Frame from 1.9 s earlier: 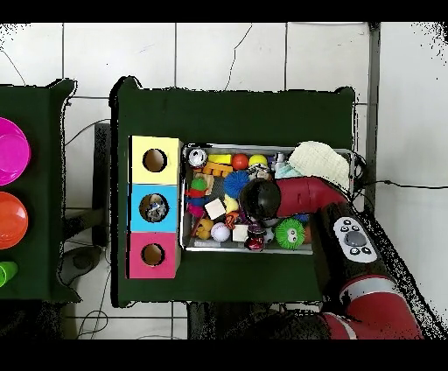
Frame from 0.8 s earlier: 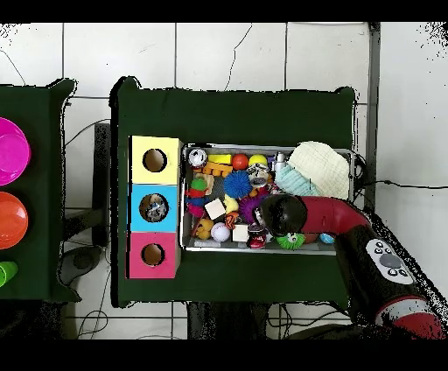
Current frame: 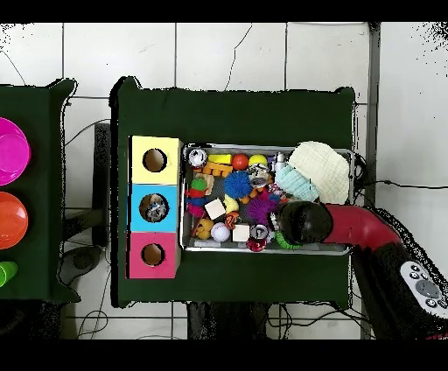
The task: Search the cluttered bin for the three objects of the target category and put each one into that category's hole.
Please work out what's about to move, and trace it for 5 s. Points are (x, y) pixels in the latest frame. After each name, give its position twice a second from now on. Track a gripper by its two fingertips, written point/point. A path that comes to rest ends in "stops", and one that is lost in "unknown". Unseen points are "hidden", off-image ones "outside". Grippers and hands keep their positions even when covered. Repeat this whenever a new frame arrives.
purple spiky ball: (262, 209) (289, 207) (293, 207) (288, 206) (280, 205) hidden (267, 211) (267, 211) hidden hidden (267, 211)
gripper: (278, 213)/(278, 213) (297, 217)/(297, 217) (307, 215)/(307, 215) (305, 215)/(305, 215) (291, 211)/(291, 211) (267, 211)/(278, 204) (268, 212)/(280, 205) (278, 206)/(293, 201) (264, 191)/(279, 185) (219, 177)/(233, 170) (188, 173)/(201, 166)

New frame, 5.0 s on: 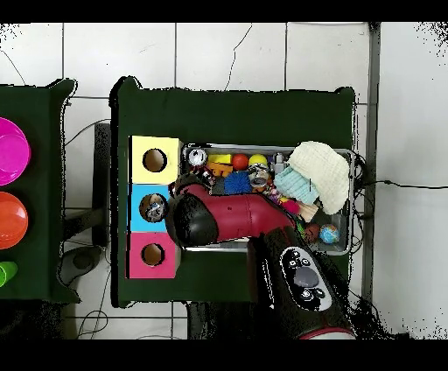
gripper: (186, 174)/(199, 166) (192, 172)/(205, 166) (207, 168)/(221, 162) (210, 165)/(224, 160) (206, 162)/(220, 157) (205, 160)/(219, 155) (207, 161)/(221, 156) (198, 171)/(212, 166) (185, 185)/(197, 180) (190, 192)/(202, 188) (191, 193)/(204, 190)

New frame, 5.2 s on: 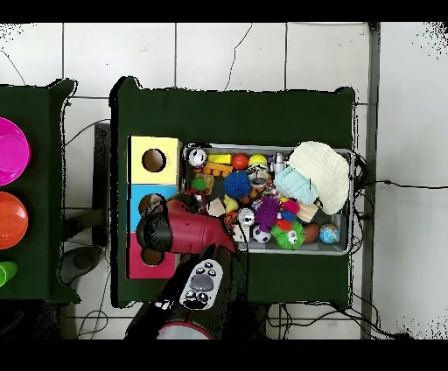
multicoloured plush parrot: (197, 197) (197, 197) (197, 198) (198, 198) (198, 195) (197, 193) (196, 191) (195, 190) (194, 192) (188, 201) (183, 205)
gripper: (192, 194)/(205, 191) (194, 193)/(206, 190) (199, 195)/(211, 193) (201, 199)/(212, 196) (200, 193)/(211, 190) (199, 187)/(210, 183) (198, 187)/(208, 183) (199, 184)/(199, 184) (199, 186)/(199, 186) (195, 198)/(195, 198) (186, 208)/(186, 208)

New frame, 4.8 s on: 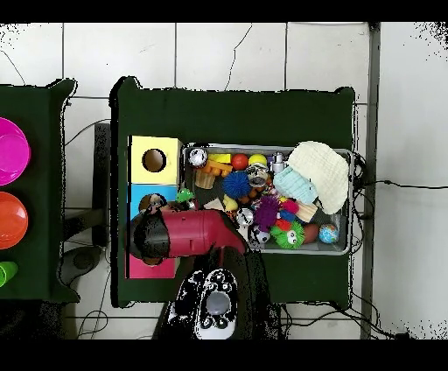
multicoloured plush parrot: (184, 206) (183, 203) (205, 196) (225, 192) (240, 183) (251, 167) (246, 160) (235, 161) (232, 162) hidden hidden
gripper: (192, 202)/(192, 202) (187, 205)/(187, 205) (207, 197)/(207, 197) (230, 191)/(230, 191) (244, 186)/(244, 186) (259, 164)/(259, 164) (251, 158)/(256, 157) (243, 159)/(259, 155) (241, 158)/(256, 154) (227, 140)/(243, 137) (217, 125)/(233, 123)

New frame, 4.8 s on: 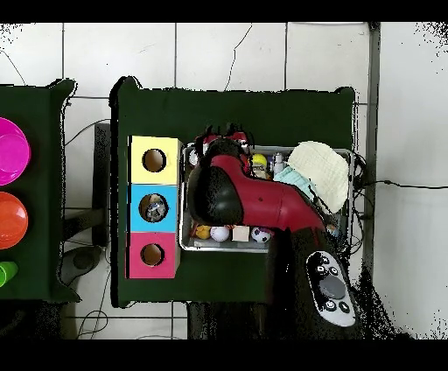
gripper: (209, 128)/(225, 125) (194, 144)/(208, 140) (220, 145)/(235, 140) (277, 141)/(294, 138) (334, 150)/(352, 149) (331, 154)/(347, 153) (307, 155)/(322, 152) (301, 159)/(315, 155) (311, 154)/(325, 149) (306, 164)/(320, 159) (297, 193)/(309, 188)

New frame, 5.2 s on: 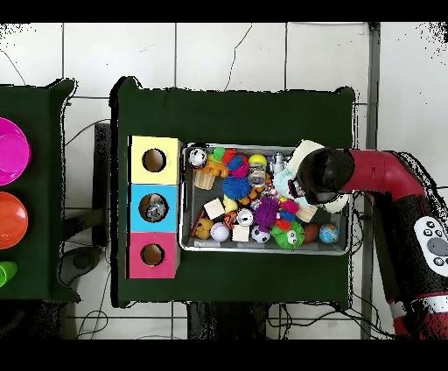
cream cloth: (319, 176) (319, 177) (322, 176) (322, 176) (321, 177) (320, 178) (323, 186) (325, 198) (322, 193) (319, 187) (317, 187)
gripper: (296, 194)/(309, 189) (304, 191)/(316, 185) (321, 169)/(334, 162) (322, 166)/(335, 159) (312, 171)/(324, 164) (311, 172)/(324, 166) (312, 193)/(324, 187) (314, 208)/(325, 202) (307, 193)/(318, 188) (302, 182)/(313, 177) (301, 183)/(312, 178)

